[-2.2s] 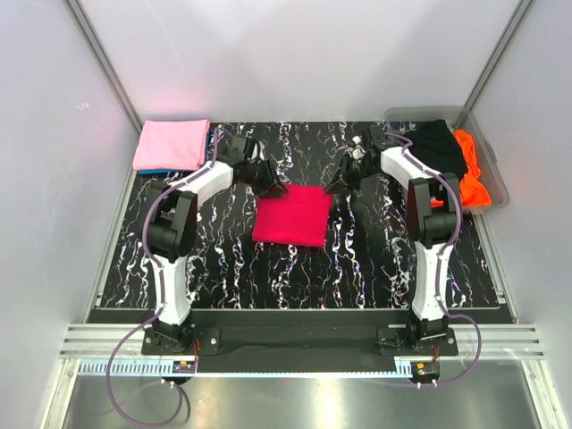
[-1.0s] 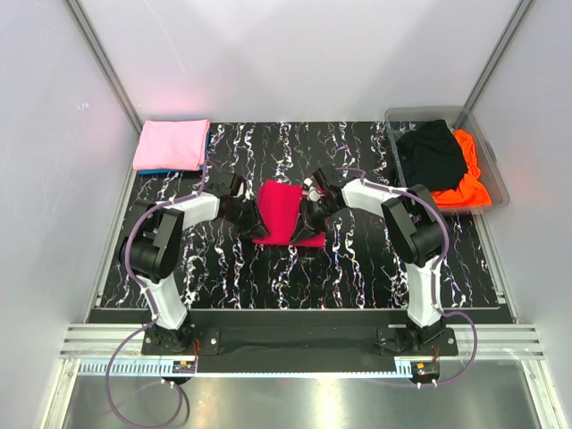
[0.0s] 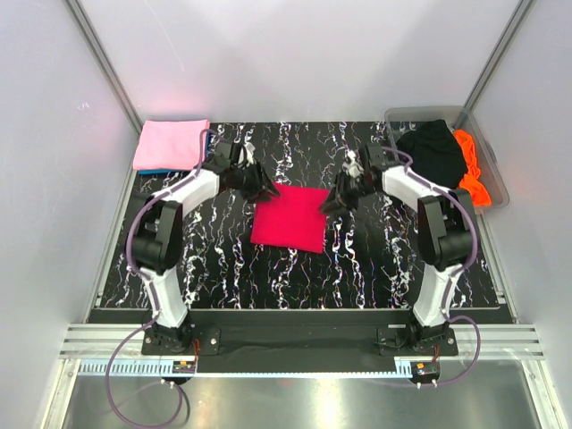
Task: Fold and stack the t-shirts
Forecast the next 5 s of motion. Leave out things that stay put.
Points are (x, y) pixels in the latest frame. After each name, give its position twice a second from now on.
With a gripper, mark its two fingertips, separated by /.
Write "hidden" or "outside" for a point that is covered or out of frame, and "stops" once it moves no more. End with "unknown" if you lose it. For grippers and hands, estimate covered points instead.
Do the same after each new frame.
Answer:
robot's left gripper: (271, 200)/(278, 195) (272, 190)/(278, 184) (258, 194)/(266, 187) (250, 235)/(258, 229) (250, 239)/(261, 232) (258, 234)/(259, 234) (275, 257)/(277, 256) (248, 248)/(256, 244) (231, 264)/(240, 256) (226, 268)/(237, 257) (238, 260)/(253, 239)
robot's right gripper: (320, 211)/(322, 213) (321, 197)/(323, 200) (339, 187)/(344, 194) (307, 214)/(316, 216) (295, 246)/(306, 242) (298, 252)/(311, 235) (305, 280)/(311, 249) (296, 284)/(293, 260) (283, 264)/(282, 256) (282, 257)/(281, 254) (286, 253)/(286, 253)

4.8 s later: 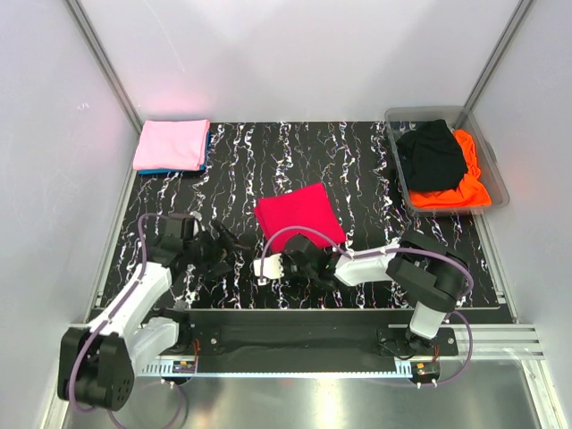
folded red t-shirt: (299, 220) (299, 220) (300, 220) (300, 218) (299, 214) (270, 199) (242, 180) (216, 161) (195, 148) (185, 140) (182, 137)
robot's left gripper: (230, 267)/(248, 247) (253, 249)/(266, 228) (264, 231)/(276, 209) (266, 225)/(276, 207) (264, 217)/(269, 208) (255, 191)/(255, 191) (227, 143)/(227, 143) (206, 123)/(206, 123) (186, 115)/(186, 115) (176, 104)/(176, 104) (174, 104)/(174, 104)
robot's right gripper: (283, 256)/(283, 256) (288, 247)/(288, 247) (289, 240)/(289, 240) (288, 232)/(288, 232) (286, 228)/(286, 228) (290, 234)/(300, 212) (315, 238)/(332, 216) (317, 250)/(333, 227) (311, 247)/(325, 224) stops

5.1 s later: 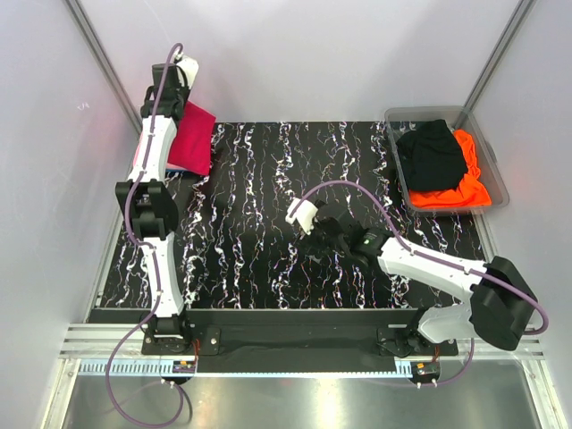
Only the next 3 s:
folded red t-shirt: (181, 137) (178, 138) (175, 139) (172, 145) stops
robot's left gripper: (170, 103)/(170, 103) (165, 106)/(165, 106) (159, 108)/(159, 108) (136, 102)/(165, 105) (212, 141)/(240, 143) (264, 249)/(280, 245) (250, 242)/(238, 248)
robot's right gripper: (306, 245)/(320, 222) (303, 245)/(317, 221) (299, 244)/(313, 220) (294, 241)/(309, 218) (301, 234)/(326, 221) (344, 251)/(361, 262) (349, 250)/(352, 269)

